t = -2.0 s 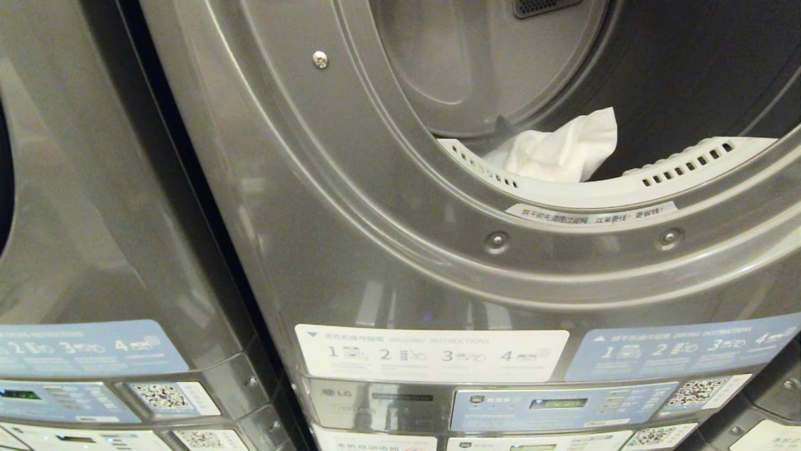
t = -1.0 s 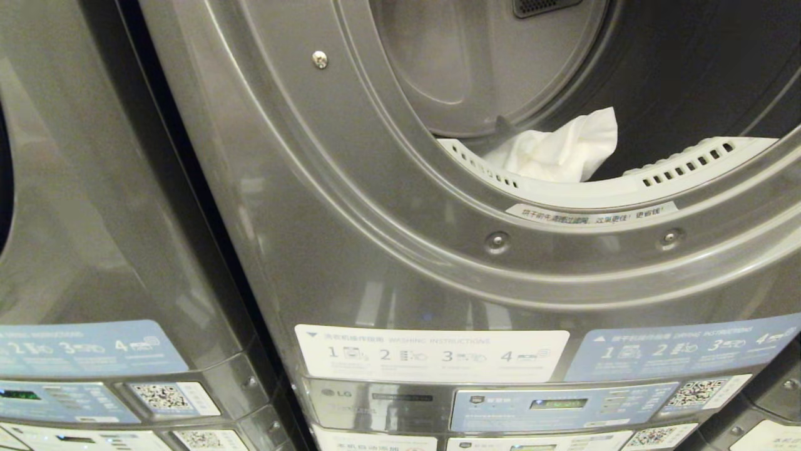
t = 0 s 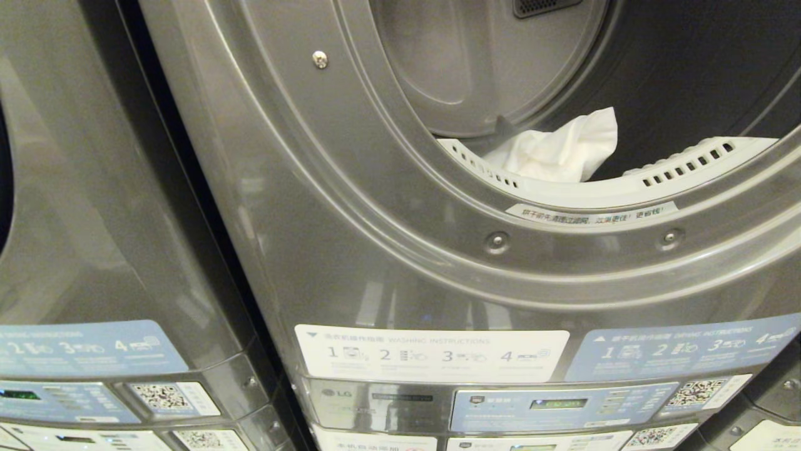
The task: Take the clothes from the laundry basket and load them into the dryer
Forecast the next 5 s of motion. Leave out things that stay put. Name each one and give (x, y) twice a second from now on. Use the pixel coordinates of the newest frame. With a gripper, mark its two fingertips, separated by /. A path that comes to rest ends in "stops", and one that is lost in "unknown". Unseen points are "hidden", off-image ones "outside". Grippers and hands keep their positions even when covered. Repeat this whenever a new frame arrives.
round dryer door: hidden hidden hidden hidden (787, 100) (760, 118) (717, 128) (674, 133) (629, 139) (595, 143) (584, 128)

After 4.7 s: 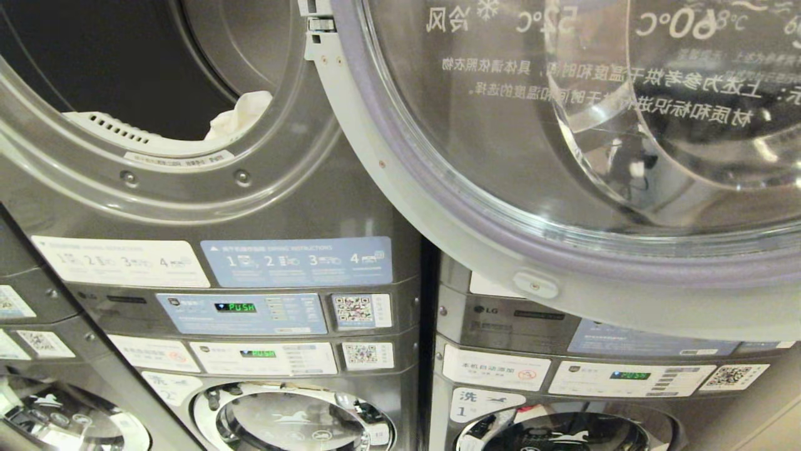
round dryer door: (584, 143) (583, 116) (572, 92) (570, 85) (571, 85) (572, 85) (572, 85) (573, 96) (575, 109) (570, 118) (559, 125)

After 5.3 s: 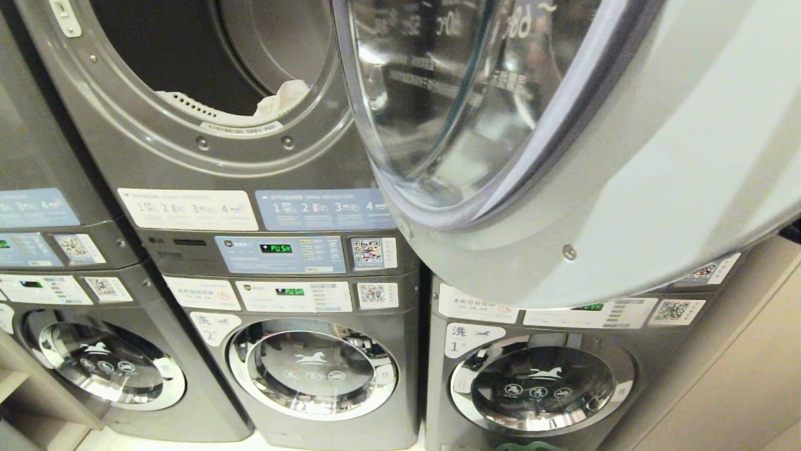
round dryer door: (553, 129) (404, 129) (255, 129) (176, 123) (165, 113) (166, 109) stops
right gripper: outside outside (355, 79)/(358, 64) (163, 75)/(166, 62) (159, 91)/(163, 79) (356, 152)/(360, 140) (606, 227)/(612, 217) outside outside outside outside

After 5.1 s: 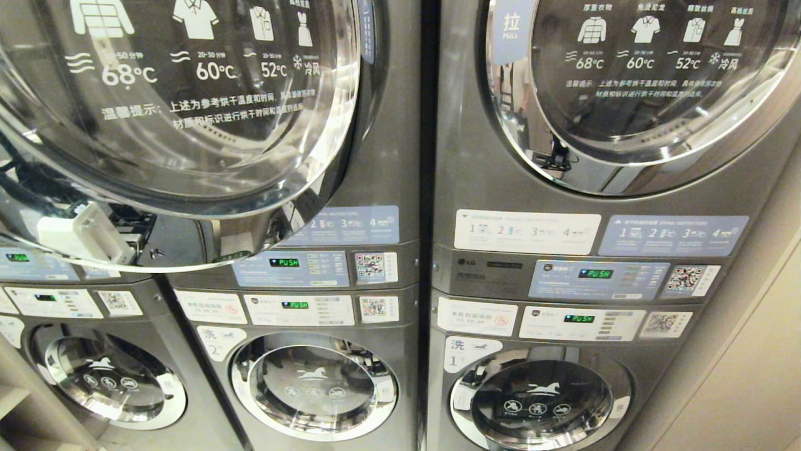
round dryer door: (170, 108) (170, 108) (170, 108) (170, 108) (170, 108) (174, 102) (183, 88) (194, 75) (204, 68) stops
left gripper: outside outside outside outside outside outside outside (12, 50)/(8, 45) (59, 68)/(52, 63) (74, 99)/(68, 94) (85, 133)/(78, 128)

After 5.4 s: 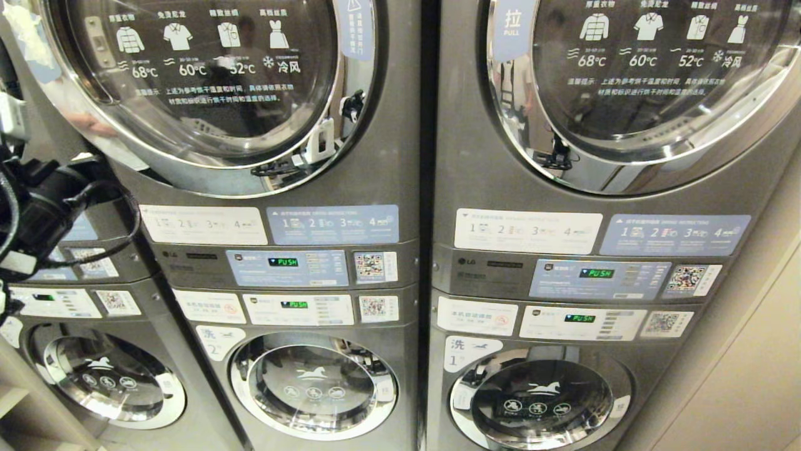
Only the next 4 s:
round dryer door: (208, 68) (205, 68) (275, 66) (337, 66) stops
left gripper: (94, 160)/(86, 155) (84, 174)/(76, 169) (78, 176)/(71, 170) (116, 146)/(111, 139) (167, 119)/(162, 112) (201, 107)/(197, 101) (212, 120)/(208, 113) (197, 136)/(193, 127) (169, 143)/(164, 133)

